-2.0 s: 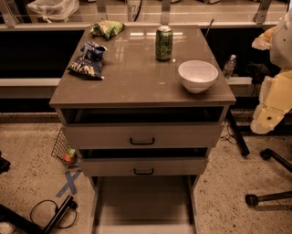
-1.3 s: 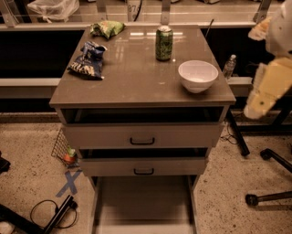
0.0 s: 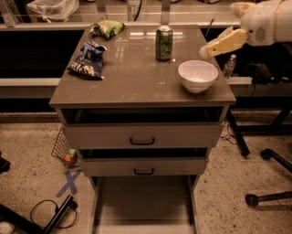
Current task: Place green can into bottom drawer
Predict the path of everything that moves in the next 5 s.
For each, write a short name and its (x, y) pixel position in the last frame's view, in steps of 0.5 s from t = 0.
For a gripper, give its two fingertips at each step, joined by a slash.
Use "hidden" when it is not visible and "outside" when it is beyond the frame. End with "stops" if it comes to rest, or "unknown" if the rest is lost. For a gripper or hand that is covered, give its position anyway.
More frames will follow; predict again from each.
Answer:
green can: (164, 43) (164, 43) (164, 43) (164, 43) (164, 43) (163, 43) (159, 43) (158, 43) (156, 43) (155, 32) (157, 15)
robot gripper: (202, 53)/(232, 7) (188, 44)/(222, 2) (175, 41)/(209, 3) (163, 38)/(196, 7) (154, 39)/(180, 18) (148, 39)/(166, 27) (146, 38)/(154, 30) (146, 38)/(152, 31) (145, 38)/(151, 31) (142, 27)/(148, 20) (143, 9)/(150, 3)

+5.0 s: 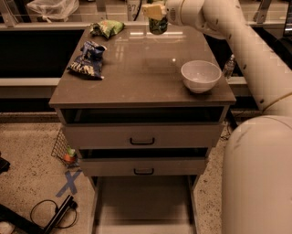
green can: (157, 15) (178, 12) (194, 33) (207, 66) (220, 98) (215, 101) (206, 117) (194, 151) (187, 168) (177, 173) (156, 174)
robot gripper: (143, 9)/(150, 3) (164, 6)/(172, 1) (180, 27)/(190, 20) (193, 61)/(206, 49) (206, 95)/(222, 79) (201, 97)/(216, 82) (193, 114)/(207, 99) (183, 151)/(193, 134) (176, 169)/(186, 152) (167, 175)/(176, 159) (147, 176)/(155, 161)

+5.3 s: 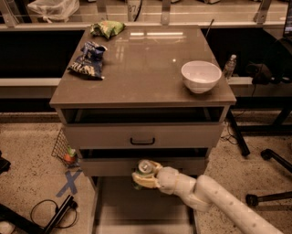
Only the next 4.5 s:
green can: (143, 174) (128, 182) (120, 186) (115, 188) (111, 191) (113, 195) (113, 199) (113, 202) stops
robot gripper: (133, 176)/(142, 162) (120, 187)/(126, 172) (111, 192)/(117, 177) (107, 195)/(111, 179) (104, 199)/(107, 183) (106, 204)/(109, 188) (107, 209)/(110, 193) (107, 212)/(111, 195) stops

